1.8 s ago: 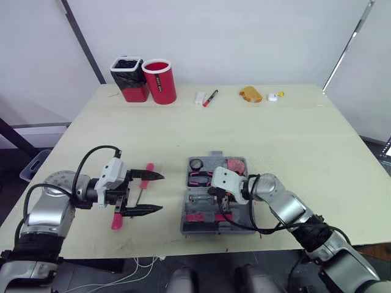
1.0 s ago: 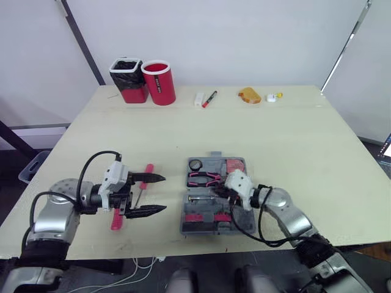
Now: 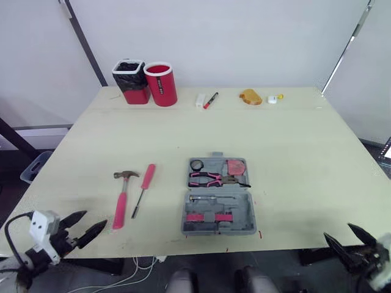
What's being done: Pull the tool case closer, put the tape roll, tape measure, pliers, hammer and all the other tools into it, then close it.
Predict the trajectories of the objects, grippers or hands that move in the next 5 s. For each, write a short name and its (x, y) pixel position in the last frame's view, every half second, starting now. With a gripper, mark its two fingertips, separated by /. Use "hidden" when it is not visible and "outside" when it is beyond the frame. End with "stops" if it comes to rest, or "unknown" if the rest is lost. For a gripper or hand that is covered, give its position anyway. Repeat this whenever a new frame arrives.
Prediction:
pink-handled hammer: (122, 199) (122, 199) (122, 199) (122, 199) (122, 199) (124, 198) (124, 198) (123, 189) (139, 169) (175, 164) (197, 184)
left gripper: (87, 211)/(108, 220) (97, 207)/(119, 214) (106, 200)/(128, 206) (115, 189)/(135, 191) (121, 181)/(140, 180) (123, 182)/(133, 182) (125, 182)/(129, 182) (128, 173)/(132, 173) (154, 153)/(157, 155) (195, 155)/(197, 158) (217, 180)/(219, 184)
right gripper: (348, 223)/(324, 233) (329, 212)/(310, 229) (308, 199)/(295, 223) (286, 185)/(277, 212) (268, 173)/(263, 203) (269, 173)/(262, 204) (269, 173)/(262, 203) (268, 172)/(261, 202) (269, 172)/(262, 203) (275, 176)/(269, 206) (283, 180)/(276, 209)

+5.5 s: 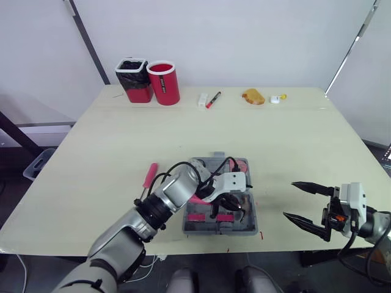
left gripper: (238, 205)/(240, 209) (238, 204)/(239, 209) (238, 197)/(239, 215) (240, 183)/(243, 203) (235, 188)/(238, 202) (229, 196)/(231, 205) (222, 205)/(223, 208) (204, 197)/(208, 201) (184, 184)/(191, 192) (164, 172)/(174, 183) (126, 184)/(143, 195)
right gripper: (291, 183)/(283, 212) (292, 185)/(283, 214) (293, 186)/(285, 215) (293, 187)/(285, 216) (292, 187)/(284, 216) (291, 187)/(283, 216) (290, 187)/(282, 217) (298, 190)/(288, 217) (307, 194)/(295, 218) (316, 198)/(302, 219) (344, 209)/(326, 226)

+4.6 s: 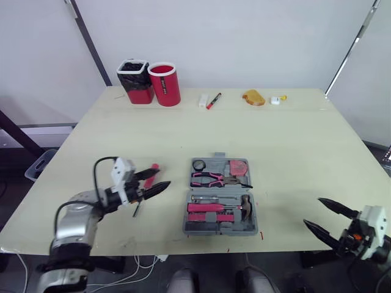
pink-handled screwdriver: (145, 187) (145, 187) (145, 187) (145, 187) (145, 187) (148, 188) (154, 204) (157, 209) stops
left gripper: (160, 170)/(171, 181) (119, 188)/(136, 199) (106, 196)/(124, 205) (123, 187)/(142, 195) (140, 181)/(161, 186) (147, 184)/(154, 184) (153, 201)/(160, 201) (152, 202)/(169, 202) (149, 186)/(172, 189) (152, 184)/(175, 181) (157, 197)/(180, 181)
right gripper: (318, 198)/(303, 219) (349, 211)/(330, 227) (355, 210)/(335, 226) (329, 194)/(312, 216) (296, 181)/(284, 211) (293, 185)/(284, 215) (288, 190)/(281, 221) (287, 190)/(279, 221) (285, 194)/(279, 226) stops

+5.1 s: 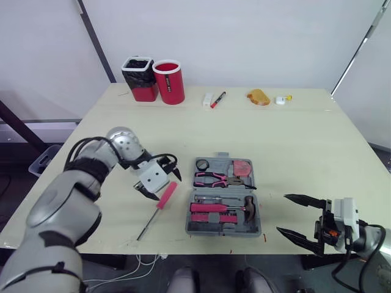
pink-handled screwdriver: (159, 207) (159, 207) (162, 207) (163, 199) (159, 188) (157, 185) (159, 183) (155, 194) (161, 202) (166, 204) (166, 204)
left gripper: (159, 200)/(181, 181) (155, 196)/(178, 192) (159, 195)/(173, 198) (161, 188)/(168, 189) (156, 183)/(163, 182) (157, 185)/(161, 184) (162, 180)/(166, 184) (155, 190)/(162, 192) (153, 193)/(168, 196) (157, 197)/(177, 198) (162, 201)/(174, 201)
right gripper: (283, 195)/(276, 227) (283, 194)/(276, 225) (283, 192)/(275, 223) (282, 190)/(274, 222) (281, 192)/(273, 224) stops

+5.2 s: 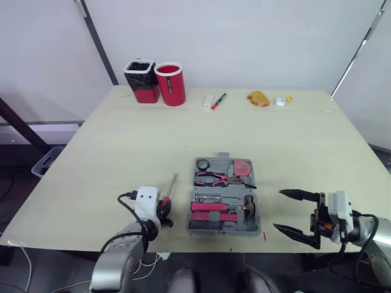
pink-handled screwdriver: (166, 204) (162, 197) (171, 200) (188, 208) (204, 220) (216, 223) (220, 224) (222, 225) stops
left gripper: (164, 201)/(170, 202) (160, 196)/(167, 197) (168, 197)/(173, 202) (184, 203)/(186, 214) (198, 214)/(197, 226) (210, 218)/(211, 227) (217, 219)/(218, 229) (220, 220)/(221, 230) (220, 219)/(221, 233) (222, 213)/(224, 221) (224, 210)/(225, 214)
right gripper: (279, 191)/(273, 224) (279, 192)/(273, 225) (280, 195)/(274, 227) (282, 197)/(275, 229) (287, 200)/(281, 233) (292, 199)/(288, 232) (293, 198)/(288, 231) (293, 197)/(287, 230) stops

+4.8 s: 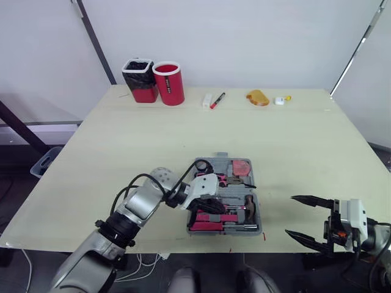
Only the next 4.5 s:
left gripper: (224, 208)/(225, 211) (224, 213)/(225, 217) (223, 219)/(225, 223) (196, 193)/(200, 198) (157, 185)/(167, 195) (127, 192)/(144, 205) (152, 179)/(166, 197) (180, 173)/(190, 192) (185, 180)/(191, 191) (189, 186)/(192, 191)
right gripper: (290, 197)/(285, 230) (291, 195)/(284, 228) (291, 194)/(284, 226) (305, 193)/(292, 215) (333, 202)/(313, 218) (356, 211)/(332, 224) (328, 193)/(309, 208) (294, 178)/(280, 193) (276, 183)/(267, 193) (258, 188)/(255, 192)

